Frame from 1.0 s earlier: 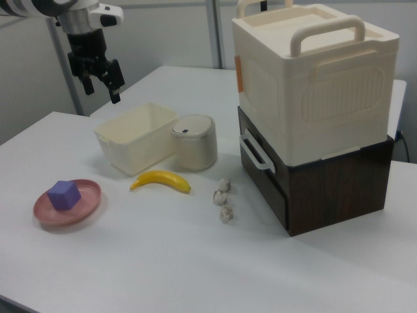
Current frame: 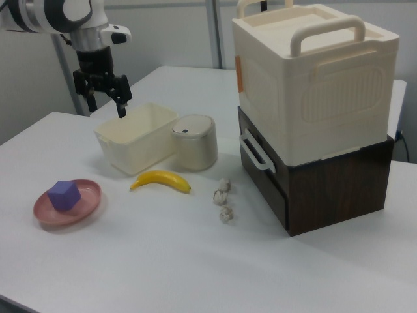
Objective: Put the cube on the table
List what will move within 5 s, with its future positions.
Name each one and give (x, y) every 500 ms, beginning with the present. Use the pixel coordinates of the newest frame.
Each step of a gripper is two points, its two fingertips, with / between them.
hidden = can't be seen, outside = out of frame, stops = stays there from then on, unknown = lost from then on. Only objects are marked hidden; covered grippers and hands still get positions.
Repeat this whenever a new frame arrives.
purple cube: (64, 195) (64, 195) (64, 195) (64, 195) (64, 195) (64, 195) (63, 194) (78, 195) (107, 199) (136, 202) (148, 205)
gripper: (122, 117)/(96, 111) (124, 117)/(98, 112) (126, 118)/(99, 113) (108, 135)/(80, 132) (84, 163)/(56, 162) (71, 183)/(44, 184) (74, 192)/(52, 193) (81, 183)/(66, 182) (119, 174)/(104, 171) (144, 198)/(129, 195) (173, 195)/(148, 190)

